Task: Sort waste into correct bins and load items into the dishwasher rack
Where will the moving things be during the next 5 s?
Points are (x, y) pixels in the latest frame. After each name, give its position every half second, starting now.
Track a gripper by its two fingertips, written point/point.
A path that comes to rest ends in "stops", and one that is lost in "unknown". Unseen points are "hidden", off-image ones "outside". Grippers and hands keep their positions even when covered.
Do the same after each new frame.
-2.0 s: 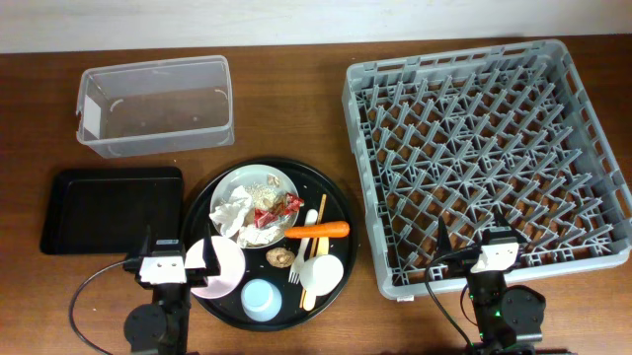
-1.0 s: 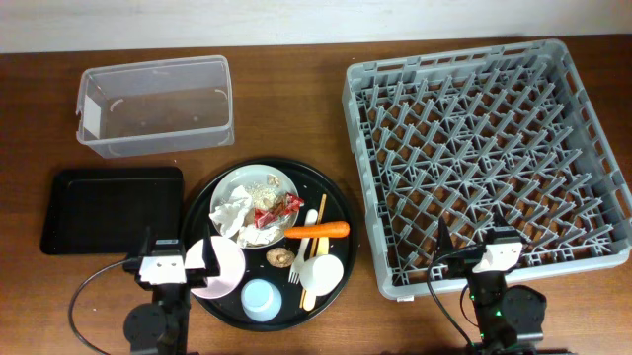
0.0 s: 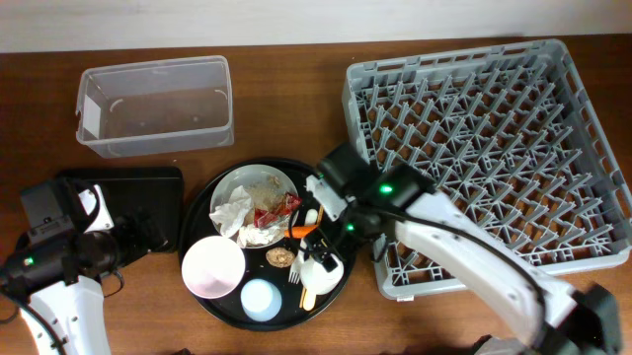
white cup: (322, 274) (321, 274) (333, 228) (421, 169) (596, 198) (605, 187) (598, 197) (600, 199) (595, 206) (591, 210) (584, 221)
robot's right gripper: (314, 257)/(352, 228) (308, 279)/(342, 259) (310, 268)/(334, 255) (468, 133)/(498, 140) (597, 181)/(620, 200) (608, 170)/(630, 189) (602, 179)/(624, 197) (602, 183)/(624, 200) outside outside (619, 157)/outside

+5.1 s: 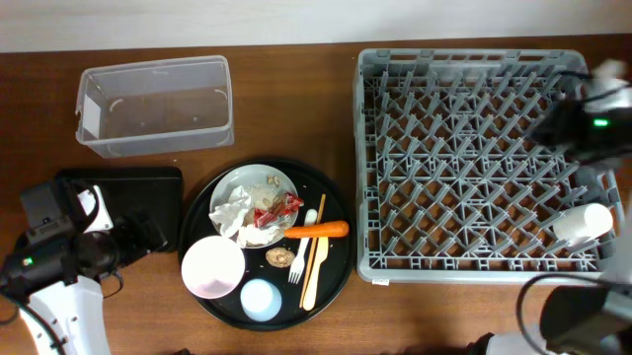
light blue cup: (261, 300) (261, 300) hidden (481, 129) (542, 157) (551, 165) (546, 167) (546, 167) hidden hidden hidden
pink bowl: (213, 266) (213, 266) (213, 266) (213, 266) (213, 266) (213, 266) (215, 269) (305, 195) (495, 75) (569, 76) (532, 92)
robot's left gripper: (110, 260)/(159, 230) (85, 245)/(137, 216) (74, 245)/(128, 215) stops
robot's right gripper: (540, 136)/(574, 152) (266, 302)/(292, 265) (249, 307)/(270, 279) (381, 135)/(411, 131) (559, 144)/(582, 158) (478, 134)/(518, 145) (238, 269)/(263, 258) (254, 256)/(254, 256) (618, 71)/(619, 71) (571, 85)/(571, 85) (515, 96)/(541, 94)

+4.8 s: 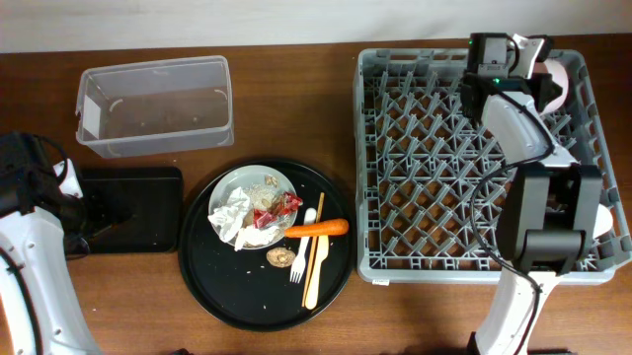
pink bowl: (549, 86) (507, 102) (506, 103) (506, 103) (506, 103) (506, 103) (506, 103) hidden hidden hidden hidden
large crumpled napkin: (230, 213) (230, 213) (230, 213) (230, 213) (223, 199) (192, 105) (196, 110) stops
red wrapper: (278, 210) (278, 210) (278, 210) (278, 210) (278, 210) (278, 210) (278, 208) (268, 183) (206, 97) (202, 87) (213, 95)
robot's left gripper: (76, 244)/(129, 214) (76, 244)/(129, 214) (79, 243)/(131, 212) (210, 218)/(257, 220) (226, 202)/(226, 202) (164, 76)/(189, 75) (237, 219)/(274, 218) (260, 212)/(260, 212) (176, 81)/(176, 81) (208, 189)/(253, 181) (250, 240)/(251, 240)
robot's right gripper: (558, 92)/(558, 92) (477, 112)/(522, 106) (357, 189)/(402, 175) (361, 185)/(410, 180) (363, 186)/(413, 180) (365, 185)/(415, 179) (415, 168)/(467, 175) (431, 168)/(484, 178) stops

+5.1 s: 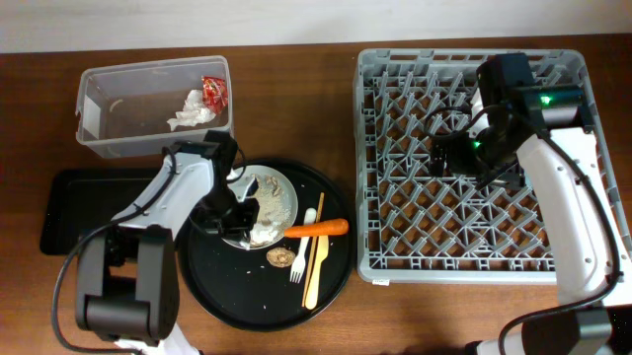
small crumpled napkin: (259, 234) hidden hidden hidden (146, 112) stops
orange carrot: (318, 229) (318, 229) (318, 229) (318, 229) (318, 229) (318, 229) (318, 229) (318, 231) (316, 231) (275, 208) (194, 196)
robot's left gripper: (249, 243)/(249, 243) (215, 123)/(215, 123) (146, 109)/(193, 102) (229, 151)/(278, 151) (285, 204)/(315, 202) (298, 197)/(335, 222) (312, 219)/(330, 250) (323, 224)/(331, 239) (322, 227)/(325, 234) (304, 204)/(309, 211) (140, 182)/(150, 182)

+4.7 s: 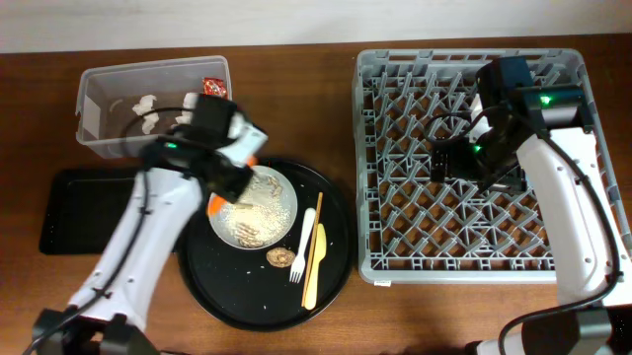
orange carrot: (232, 185) (168, 203) (104, 221) (102, 219) (102, 219) (102, 219) (102, 219) (102, 219) (102, 219) hidden (102, 219)
grey plate: (254, 206) (254, 206) (254, 206) (254, 206) (254, 205) (247, 203) (231, 203) (208, 203) (170, 202) (165, 201) (166, 195)
rice and food scraps: (256, 209) (256, 209) (256, 209) (256, 209) (256, 208) (248, 206) (227, 206) (211, 206) hidden (155, 219) (153, 219)
robot's left gripper: (236, 176)/(243, 181) (113, 204)/(122, 200) (55, 224)/(99, 192) (263, 178)/(308, 192) (293, 214)/(298, 217) (293, 219)/(293, 219) (275, 220)/(275, 220) (255, 214)/(255, 214) (213, 201)/(213, 201) (199, 191)/(199, 191) (190, 182)/(190, 182)

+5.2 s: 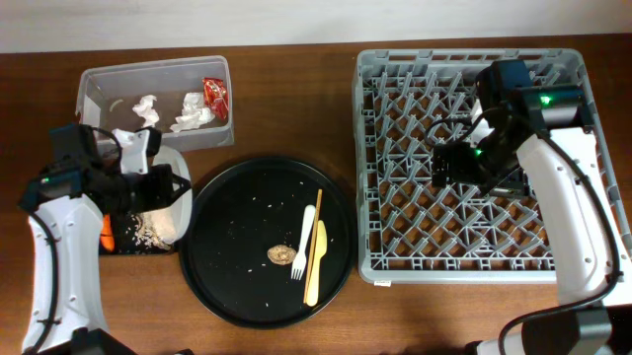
grey plate: (166, 195) (162, 190) (160, 184) (158, 177) (181, 172) (249, 197) (255, 209) (258, 214) (276, 167) (354, 122) (465, 93)
brown walnut: (281, 254) (281, 254) (281, 254) (281, 254) (281, 254) (282, 255) (283, 260) (283, 261) (286, 269) stops
robot's left gripper: (189, 184)/(189, 184) (181, 181)/(181, 181) (176, 174)/(176, 174) (173, 168)/(173, 168) (166, 167)/(166, 167) (283, 211)/(283, 211) (173, 187)/(227, 188) (89, 225)/(138, 191) stops
robot's right gripper: (435, 184)/(489, 193) (436, 186)/(490, 194) (436, 187)/(490, 195) (436, 187)/(491, 196) (437, 187)/(491, 195) (436, 186)/(491, 194) (359, 168)/(407, 153) (289, 206)/(315, 191) (296, 197)/(296, 197) (520, 67)/(520, 67) (504, 97)/(504, 97)

